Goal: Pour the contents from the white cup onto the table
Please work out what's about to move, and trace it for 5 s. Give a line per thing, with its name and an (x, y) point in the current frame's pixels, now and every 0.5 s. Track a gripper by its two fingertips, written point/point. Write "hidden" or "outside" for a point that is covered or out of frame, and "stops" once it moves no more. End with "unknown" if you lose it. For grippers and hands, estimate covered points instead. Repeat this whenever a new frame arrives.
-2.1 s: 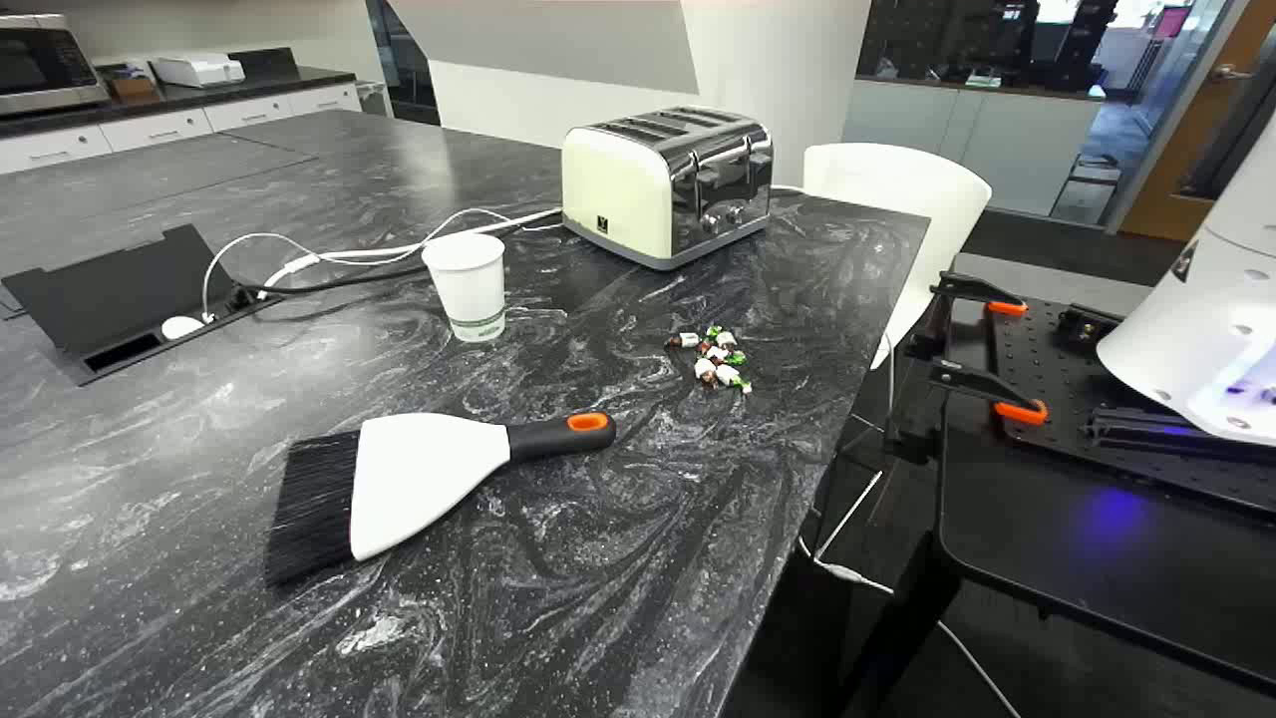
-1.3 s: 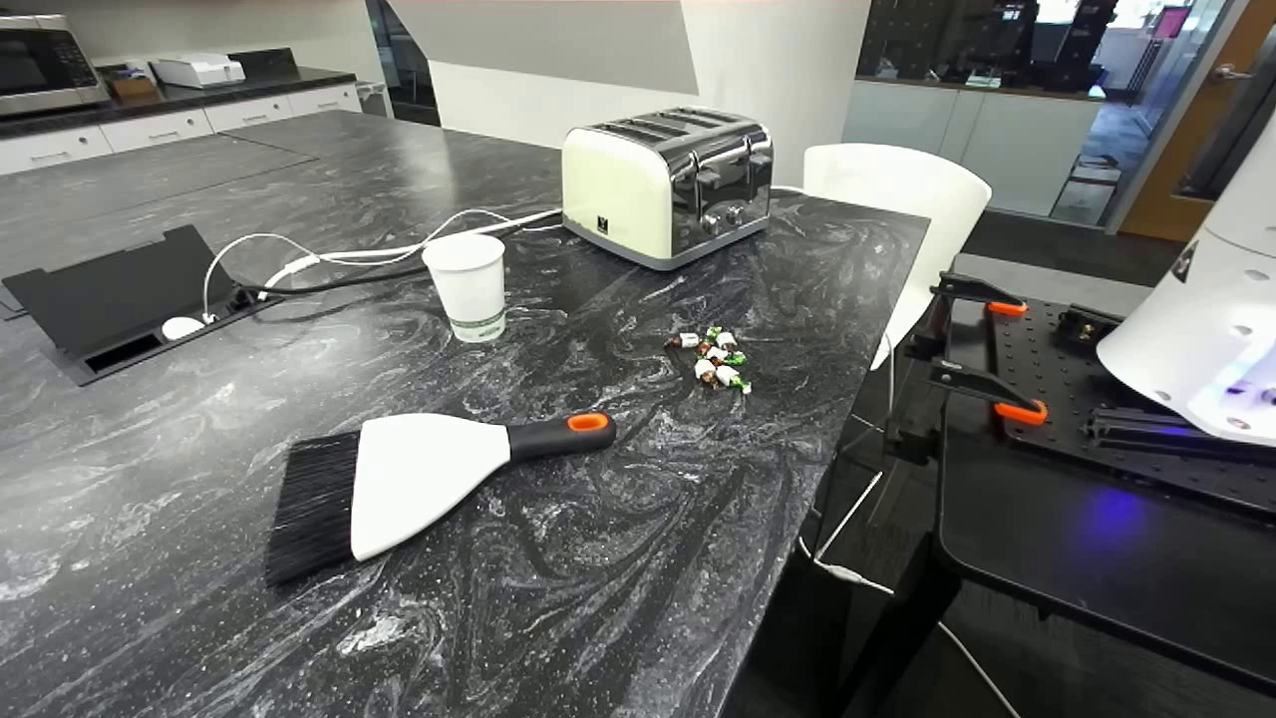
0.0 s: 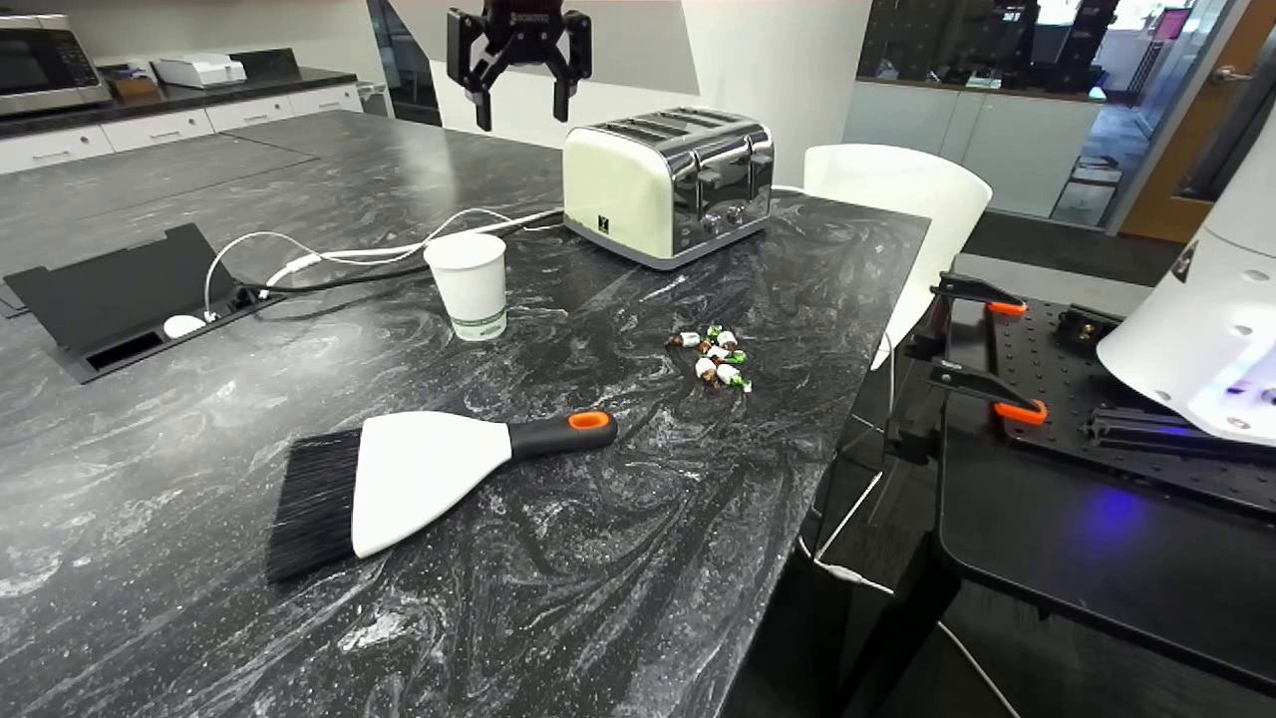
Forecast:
white paper cup: (469, 285) (469, 285) (469, 285) (469, 285) (466, 285) (464, 253) (476, 156) (487, 90) (496, 83) (504, 76) (540, 101)
pile of wrapped candies: hidden hidden hidden hidden hidden (467, 301) hidden hidden hidden (502, 88) (538, 112)
gripper: (556, 119)/(488, 127) (538, 175)/(471, 188) (541, 213)/(478, 230) (531, 238)/(490, 251) (506, 255)/(501, 257) (480, 227)/(477, 228) (471, 83)/(469, 83) (509, 57)/(507, 58) (513, 71)/(512, 73) (512, 37)/(512, 39) (568, 82)/(568, 85)

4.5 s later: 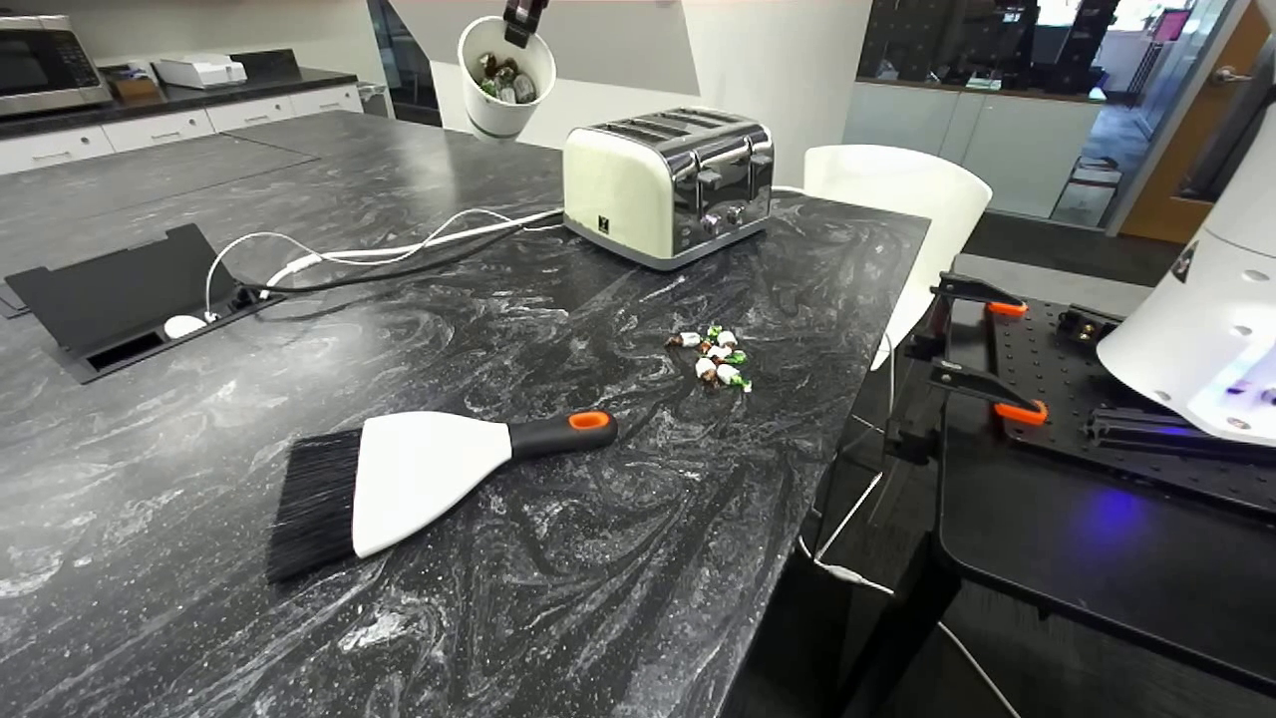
white paper cup: (504, 76) (543, 103) (571, 134) (590, 179) (613, 223) (634, 248) hidden hidden hidden hidden (605, 191)
pile of wrapped candies: (502, 88) (541, 114) (569, 143) (586, 186) (613, 233) hidden hidden hidden hidden hidden hidden
gripper: (515, 36)/(514, 38) (569, 82)/(568, 86) (576, 99)/(575, 103) (593, 144)/(593, 147) (622, 198)/(622, 201) (640, 218)/(640, 221) (650, 229)/(650, 233) (639, 218)/(640, 221) (622, 213)/(622, 215) (606, 190)/(607, 192) (584, 165)/(585, 168)

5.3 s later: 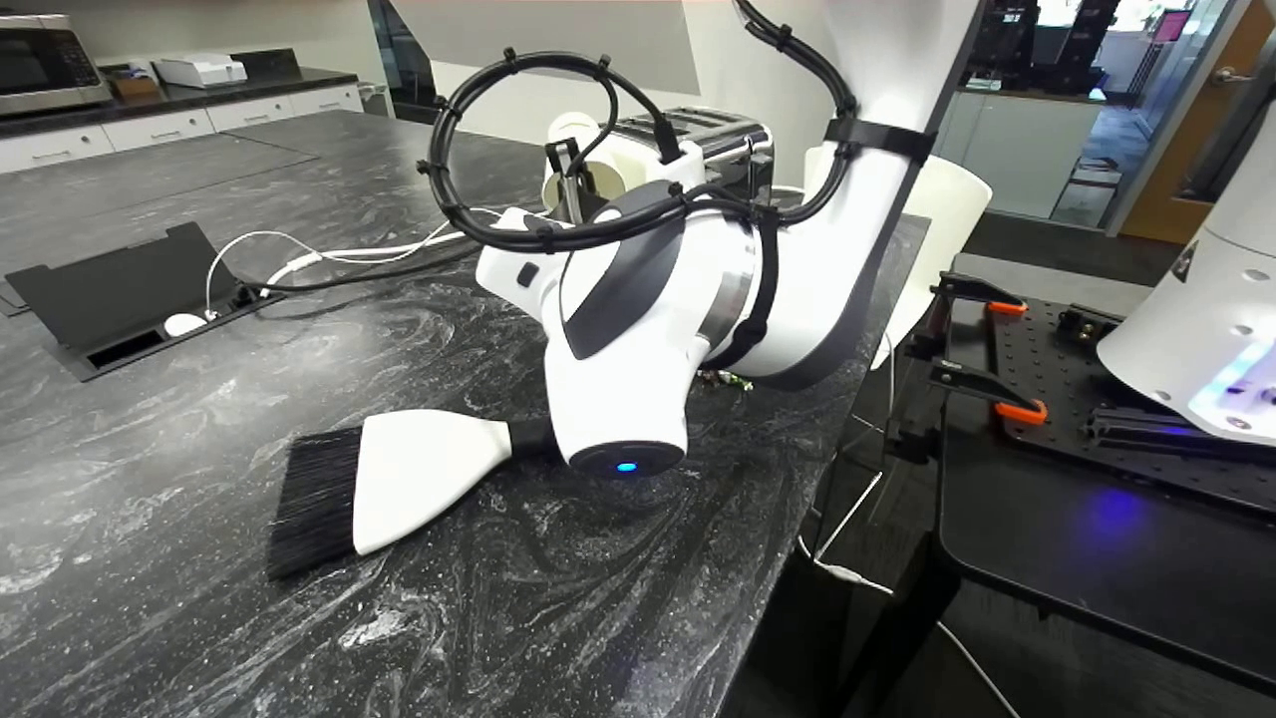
white paper cup: (590, 172) hidden (502, 142) (492, 186) (482, 231) (494, 235) (510, 232) (508, 240) (502, 251) stops
gripper: (574, 159)/(575, 162) (541, 127)/(542, 131) (498, 101)/(498, 104) (468, 144)/(468, 147) (479, 187)/(479, 190) (511, 195)/(511, 197) (527, 189)/(526, 190) (512, 211)/(510, 213) (511, 200)/(498, 213) (508, 122)/(475, 151) (540, 35)/(510, 62)

